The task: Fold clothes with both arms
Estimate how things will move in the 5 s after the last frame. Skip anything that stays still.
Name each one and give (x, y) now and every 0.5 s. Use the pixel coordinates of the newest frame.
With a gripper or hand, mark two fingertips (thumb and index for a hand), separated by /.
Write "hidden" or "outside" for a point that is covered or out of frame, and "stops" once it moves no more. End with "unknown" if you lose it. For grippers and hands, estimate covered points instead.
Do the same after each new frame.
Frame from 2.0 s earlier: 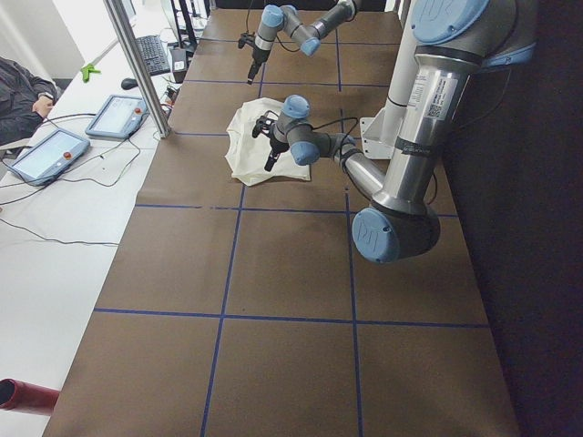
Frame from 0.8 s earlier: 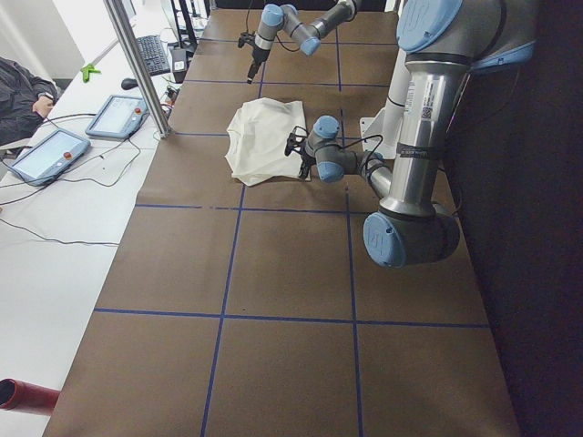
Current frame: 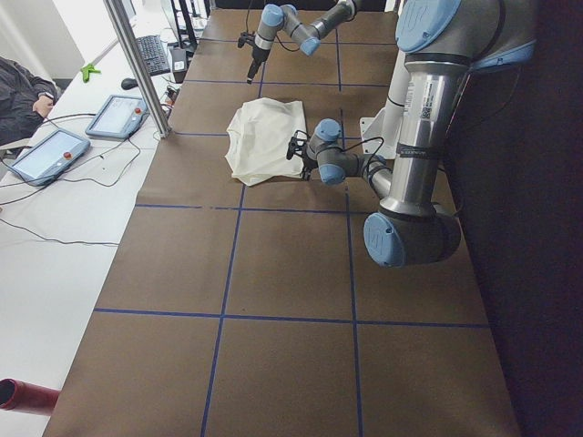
cream cloth garment: (268, 141) (263, 144) (254, 147) (238, 151) stops
robot's left gripper: (302, 177)/(303, 173) (292, 181)/(293, 181) (238, 186)/(238, 186) (191, 174)/(191, 174) (171, 176)/(178, 170) (174, 181)/(188, 167) (176, 185)/(190, 171) stops
robot's right gripper: (249, 84)/(254, 75) (248, 84)/(254, 74) (248, 83)/(253, 74) (247, 81)/(252, 72) (246, 83)/(252, 74) (241, 99)/(248, 91) (240, 116)/(246, 109) (248, 123)/(253, 117) (253, 124)/(257, 118) (255, 126)/(259, 121) (258, 124)/(258, 123)

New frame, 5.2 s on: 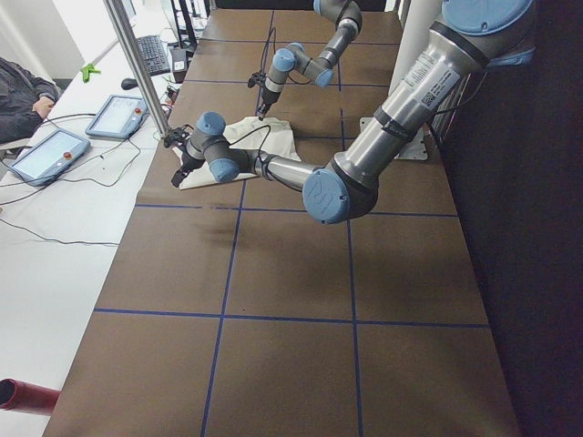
cream cloth garment: (236, 151) (245, 146) (253, 141) stops
robot's left gripper: (176, 186)/(190, 172) (176, 185)/(190, 171) (177, 182)/(191, 168) (213, 174)/(223, 157) (264, 164)/(267, 143) (293, 159)/(290, 143) (300, 161)/(297, 147) (305, 164)/(302, 150) (307, 169)/(304, 155) stops
robot's right gripper: (260, 121)/(260, 121) (281, 116)/(281, 116) (289, 114)/(290, 110) (296, 101)/(300, 93) (299, 94)/(305, 90) stops

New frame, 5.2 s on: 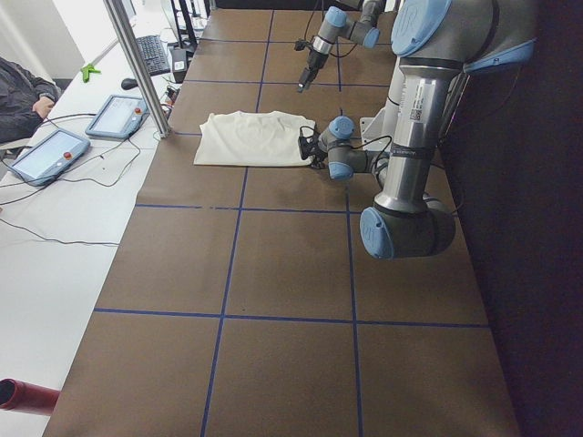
robot's left gripper: (311, 166)/(308, 155) (310, 163)/(309, 158) (310, 159)/(309, 158) (310, 156)/(310, 156) (310, 156)/(310, 155) (310, 156)/(310, 155) (310, 157)/(310, 156) (310, 157)/(310, 156) (310, 157)/(310, 156) (310, 155)/(310, 155) (316, 135)/(316, 135)
robot's right gripper: (298, 93)/(305, 89) (298, 93)/(305, 90) (298, 98)/(305, 94) (297, 109)/(305, 103) (294, 118)/(301, 111) (296, 121)/(303, 115) (298, 123)/(304, 116) (300, 124)/(305, 119) (302, 123)/(303, 121) (302, 120)/(302, 120) (305, 104)/(305, 104)

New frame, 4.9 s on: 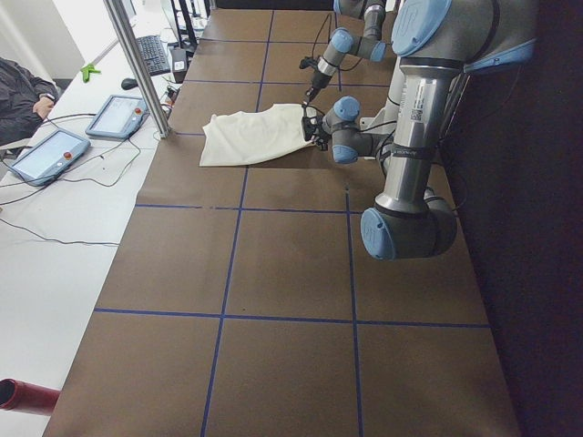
cream cloth garment: (258, 136) (270, 136) (282, 137) (293, 137) (292, 139) stops
human hand: (35, 109)/(43, 117) (35, 109)/(43, 117) (35, 109)/(43, 117) (35, 109)/(43, 117) (35, 109)/(43, 119) (39, 106)/(47, 116) (53, 93)/(60, 97) (66, 80)/(73, 79) (77, 69)/(83, 65) (74, 67)/(82, 64) (73, 65)/(81, 63)
robot's left gripper: (313, 143)/(313, 142) (330, 112)/(330, 111) (334, 107)/(334, 106) (308, 119)/(307, 118) (291, 130)/(291, 129) (282, 137)/(282, 136) (278, 144)/(278, 143) (277, 146)/(277, 145) (274, 148)/(275, 138) (266, 147)/(269, 130) (266, 147)/(269, 129)
robot's right gripper: (303, 109)/(303, 109) (322, 84)/(322, 84) (321, 84)/(321, 84) (298, 94)/(298, 94) (285, 106)/(285, 106) (281, 113)/(281, 113) (279, 115)/(279, 115) (278, 115)/(278, 115) (274, 115)/(278, 110) (278, 112)/(284, 102) (284, 123)/(288, 111)

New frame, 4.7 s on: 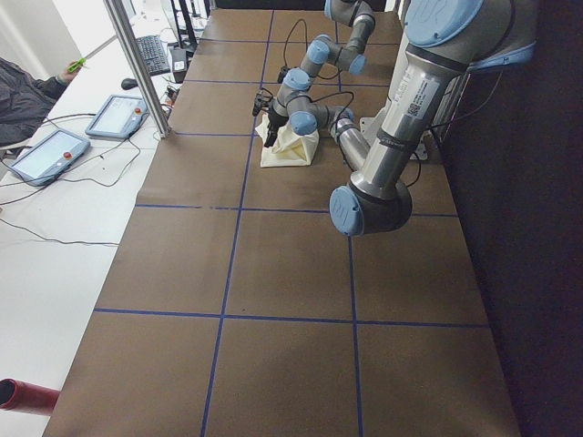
robot's left gripper: (266, 147)/(269, 129) (266, 147)/(269, 129) (266, 147)/(269, 129) (266, 147)/(269, 129) (266, 147)/(269, 129) (266, 147)/(269, 129) (266, 147)/(269, 129) (266, 146)/(269, 129) (266, 146)/(269, 129) (267, 146)/(271, 128) (281, 144)/(288, 125)
robot's right gripper: (284, 118)/(288, 107) (281, 123)/(285, 111) (263, 119)/(268, 106) (254, 116)/(259, 105) (261, 117)/(266, 110) (269, 120)/(274, 114) (276, 119)/(278, 115) (278, 119)/(278, 119) (268, 113)/(268, 113) (262, 111)/(263, 109) (252, 99)/(257, 89)

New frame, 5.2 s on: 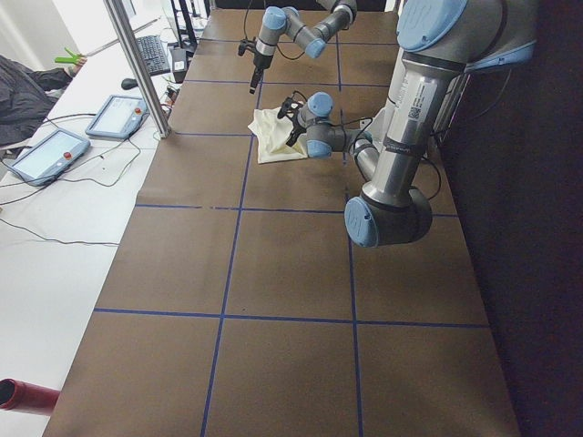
robot's left gripper: (287, 142)/(296, 125) (292, 145)/(305, 131) (297, 149)/(311, 135) (303, 146)/(317, 132) (314, 143)/(328, 129) (317, 139)/(332, 125) (303, 135)/(318, 120) (304, 132)/(313, 111) (308, 129)/(312, 108) (312, 139)/(314, 119) (312, 143)/(315, 122)

